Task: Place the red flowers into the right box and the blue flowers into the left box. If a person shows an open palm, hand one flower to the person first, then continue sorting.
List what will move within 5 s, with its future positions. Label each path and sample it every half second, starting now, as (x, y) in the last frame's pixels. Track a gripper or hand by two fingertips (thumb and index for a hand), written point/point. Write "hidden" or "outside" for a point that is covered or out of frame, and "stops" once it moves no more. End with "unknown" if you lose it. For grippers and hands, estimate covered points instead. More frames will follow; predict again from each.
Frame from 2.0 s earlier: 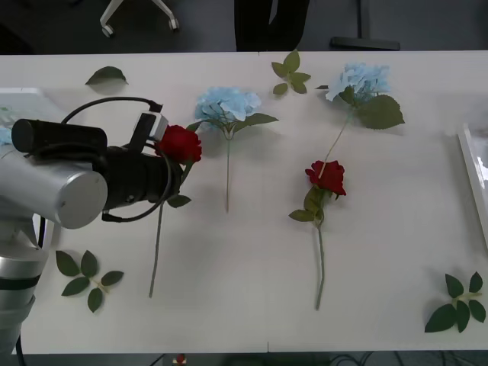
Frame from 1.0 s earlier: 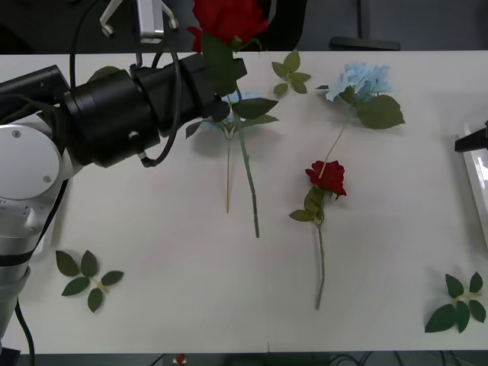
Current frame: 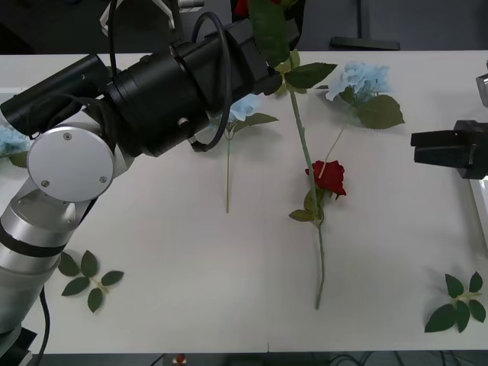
red rose with dark leaves: (290, 72) (289, 72) (291, 71) (295, 73) (297, 77) (313, 76) (357, 68) (392, 63) hidden hidden hidden
left gripper: (294, 27)/(297, 34) (294, 28)/(297, 34) (295, 27)/(298, 33) (300, 27)/(303, 33) (302, 29)/(310, 35) (276, 46)/(287, 51) (214, 93)/(219, 99) (171, 133)/(171, 139) (202, 142)/(204, 148) (224, 147)/(233, 153) (229, 152)/(245, 157)
right gripper: (412, 140)/(415, 156) (360, 147)/(373, 167) (309, 164)/(323, 187) (284, 164)/(292, 181) (281, 163)/(282, 169) (301, 157)/(302, 163) (352, 140)/(353, 145) (393, 126)/(394, 131) outside outside outside

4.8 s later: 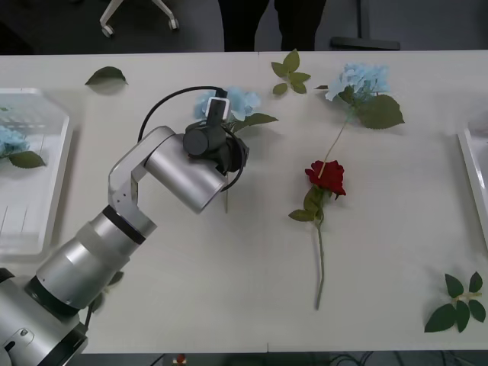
blue hydrangea: (230, 140) (230, 140) (225, 142) (220, 145) stops
left gripper: (232, 149)/(247, 154) (225, 156)/(241, 161) (222, 161)/(227, 163) (214, 164)/(219, 166) stops
right gripper: outside outside outside outside outside outside (364, 107)/(403, 136) (346, 102)/(382, 130) (331, 112)/(365, 139) (318, 115)/(350, 140) (315, 117)/(339, 136)
human hand: outside outside (217, 0)/(235, 49) (220, 0)/(241, 54) (221, 0)/(245, 57) (221, 0)/(245, 57) (221, 0)/(246, 57) (219, 0)/(242, 55) (219, 0)/(244, 54) (220, 0)/(247, 55) (219, 0)/(248, 56)

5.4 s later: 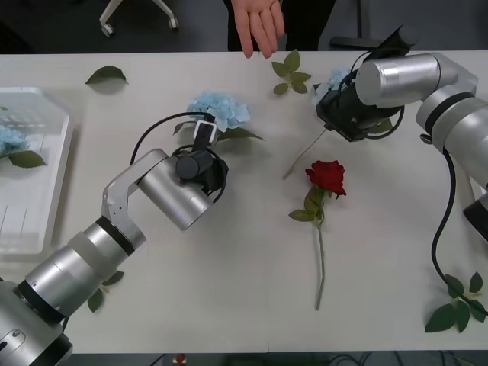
blue hydrangea with broad leaf: (340, 117) (340, 117) (338, 118) (337, 119) (337, 103) (337, 84) (337, 64) (361, 28) (374, 1) (369, 0) hidden
right gripper: (323, 124)/(327, 128) (319, 119)/(340, 136) (312, 121)/(341, 144) (317, 125)/(328, 133) (318, 112)/(324, 117) (316, 95)/(322, 100) (315, 79)/(320, 83) outside outside outside outside
human hand: (218, 0)/(249, 57) (219, 0)/(249, 56) (216, 0)/(249, 59) (204, 8)/(242, 66) (200, 9)/(238, 67) (197, 7)/(236, 66) (195, 5)/(234, 66) (218, 2)/(248, 59) (241, 0)/(265, 53) (287, 4)/(299, 45) (330, 17)/(326, 32)

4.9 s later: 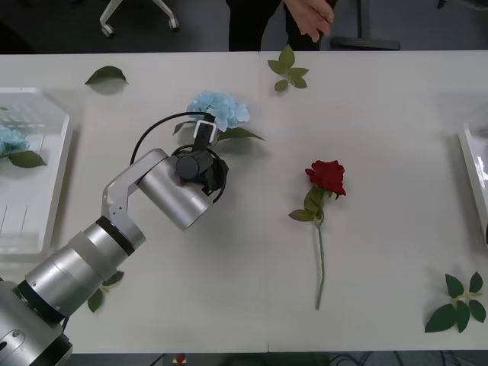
blue hydrangea: (217, 146) (217, 146) (217, 146) (217, 146) (217, 146) (190, 103) (56, 54) hidden hidden hidden (2, 151)
left gripper: (211, 165)/(216, 168) (211, 165)/(216, 168) (211, 165)/(216, 168) (211, 165)/(216, 168) (211, 165)/(216, 167) (182, 126)/(187, 128) outside outside outside outside outside
right gripper: outside outside outside outside outside (301, 21)/(303, 29) (334, 103)/(336, 110) (355, 155)/(356, 162) (349, 184)/(351, 191) (334, 201)/(336, 208) (319, 209)/(322, 215)
human hand: (332, 18)/(328, 34) (318, 11)/(318, 25) (309, 8)/(309, 20) (294, 4)/(294, 15) outside outside outside outside outside outside outside

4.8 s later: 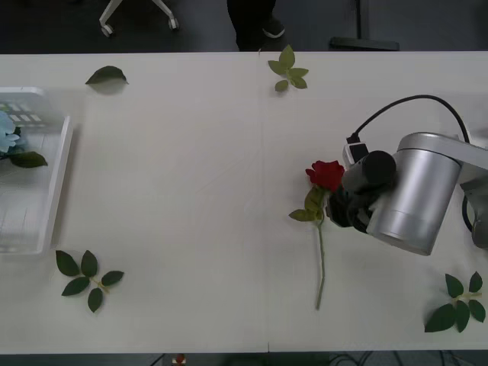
red rose with light leaves: (319, 226) (319, 226) (319, 226) (319, 226) (319, 226) (318, 227) (327, 210) (346, 179) (436, 115) hidden hidden
left gripper: outside outside (60, 124)/(90, 153) (133, 123)/(157, 165) (184, 121)/(205, 170) (188, 119)/(209, 167) (188, 119)/(209, 167) (188, 119)/(209, 167) (188, 119)/(209, 167) (191, 120)/(211, 169) (192, 120)/(211, 170)
right gripper: (326, 207)/(329, 213) (310, 212)/(314, 217) (303, 217)/(314, 223) (300, 220)/(325, 229) (300, 221)/(336, 231) (307, 223)/(328, 229) (324, 209)/(330, 211) (343, 178)/(349, 181) (434, 121)/(440, 124) outside outside

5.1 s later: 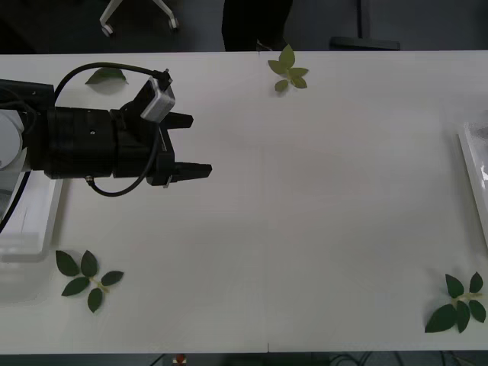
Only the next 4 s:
left gripper: (192, 120)/(211, 170) (192, 120)/(211, 170) (192, 120)/(211, 170) (187, 123)/(204, 172) (169, 120)/(181, 169) (153, 111)/(164, 162) (149, 109)/(157, 163) stops
right gripper: outside outside outside outside (486, 78)/(471, 126) (448, 76)/(435, 125) (401, 84)/(398, 138) (363, 107)/(371, 167) (345, 121)/(354, 180)

